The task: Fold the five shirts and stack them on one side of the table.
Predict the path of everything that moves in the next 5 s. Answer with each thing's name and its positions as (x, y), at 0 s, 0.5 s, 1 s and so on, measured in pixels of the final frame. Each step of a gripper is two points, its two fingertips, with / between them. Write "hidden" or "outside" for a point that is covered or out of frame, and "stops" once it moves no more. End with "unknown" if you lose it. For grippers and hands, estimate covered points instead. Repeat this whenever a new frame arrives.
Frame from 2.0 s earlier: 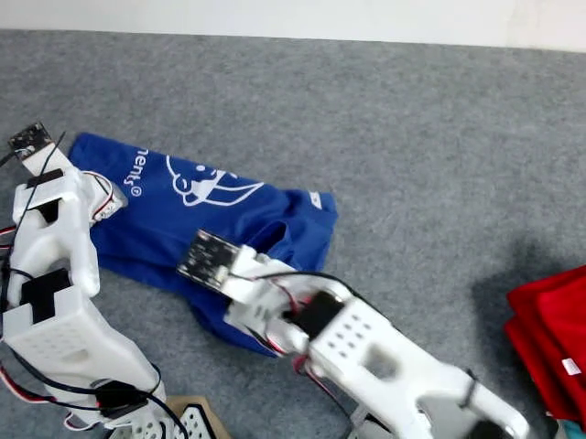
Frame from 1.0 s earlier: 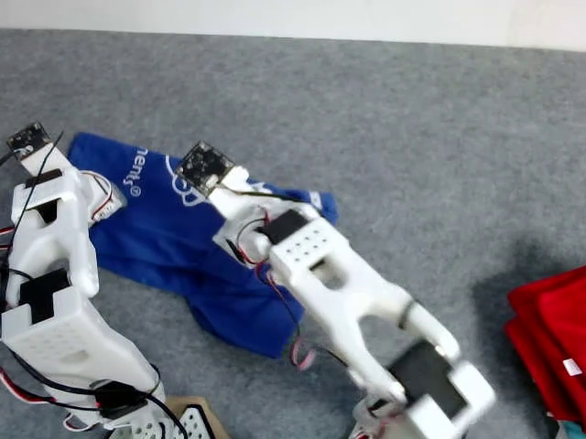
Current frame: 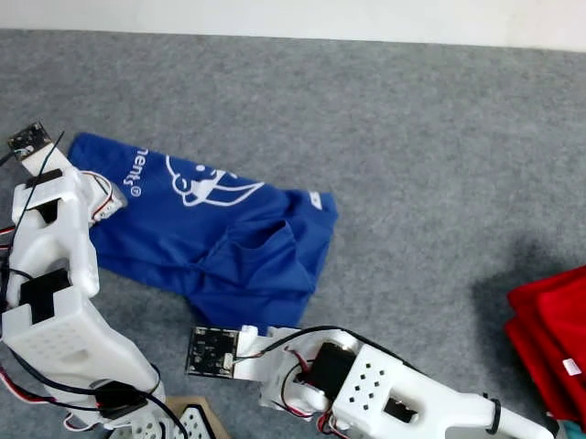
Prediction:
blue printed shirt: (197, 230) (197, 229) (196, 226) (193, 221) (190, 215) stops
left gripper: (117, 212)/(110, 218) (117, 212)/(110, 218) (117, 212)/(110, 218) (117, 212)/(110, 218) (117, 212)/(110, 218) (117, 212)/(110, 218) (117, 212)/(110, 218) (106, 205)/(93, 215) (86, 194)/(64, 210) (67, 206)/(50, 220) (48, 218)/(37, 230)
right gripper: (267, 364)/(273, 335) (269, 354)/(273, 337) (270, 325)/(274, 316) (271, 270)/(277, 262) (273, 214)/(280, 207) (248, 256)/(261, 240) (241, 249)/(250, 239) (244, 230)/(252, 222) (247, 234)/(256, 225) (246, 248)/(255, 239) (245, 262)/(255, 252)

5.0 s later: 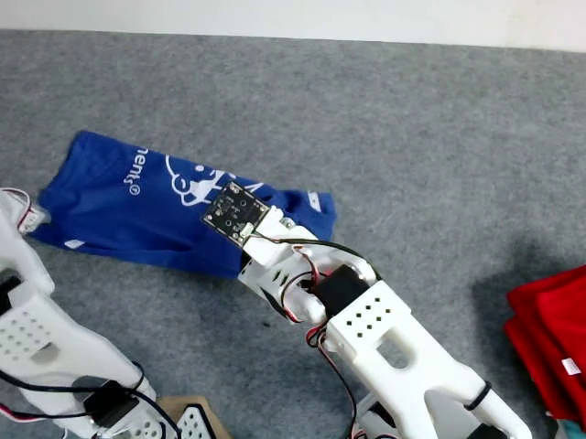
blue printed shirt: (187, 212) (185, 210) (201, 211) (229, 216) (245, 223) (251, 228) stops
left gripper: (48, 218)/(37, 230) (49, 209)/(43, 216) (100, 183)/(93, 187) (205, 169)/(197, 171) (284, 207)/(275, 206) (313, 235)/(305, 232) (330, 259)/(307, 247) (319, 240)/(269, 225) (261, 174)/(203, 182) (259, 174)/(199, 186) (256, 174)/(197, 189)
right gripper: (245, 262)/(255, 252) (242, 271)/(251, 262) (254, 271)/(262, 262) (281, 243)/(290, 237) (309, 226)/(319, 222) (336, 219)/(347, 216) (355, 211)/(366, 210) (346, 219)/(368, 216) (313, 246)/(358, 237) (296, 252)/(340, 240) (284, 253)/(319, 242)

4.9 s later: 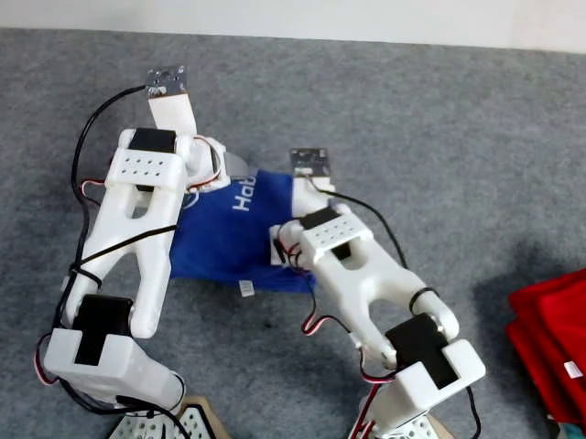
blue printed shirt: (252, 229) (251, 226) (282, 218) (402, 204) (533, 232) (576, 296) (577, 316) (571, 319) stops
left gripper: (256, 174)/(197, 189) (248, 170)/(193, 188) (224, 154)/(177, 182) (211, 146)/(169, 180) (212, 147)/(170, 181) (213, 149)/(170, 182) (214, 151)/(171, 183) (216, 152)/(172, 184) (196, 157)/(161, 181) (149, 155)/(132, 167) (125, 173)/(114, 180)
right gripper: (282, 256)/(325, 242) (294, 240)/(307, 236) (332, 222)/(343, 220) (432, 207)/(442, 208) (542, 241)/(549, 246) (584, 306)/(584, 315) outside outside (522, 233)/(563, 240) (435, 221)/(467, 221) (378, 225)/(396, 222)

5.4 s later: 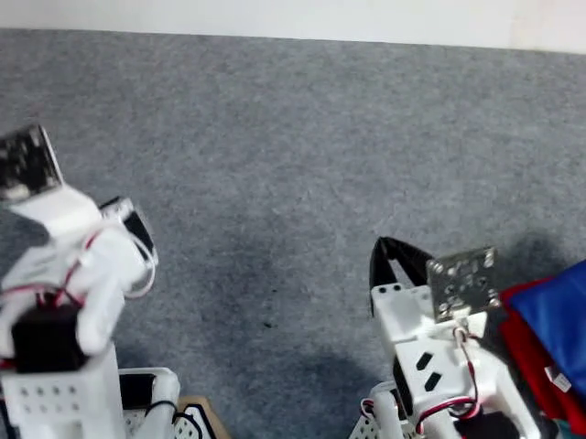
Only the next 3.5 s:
left gripper: (121, 199)/(110, 205) (143, 226)/(133, 229) (161, 251)/(151, 252) (165, 305)/(154, 305) stops
right gripper: (378, 240)/(387, 238) (364, 267)/(374, 265) (359, 298)/(369, 296) (367, 323)/(378, 320) stops

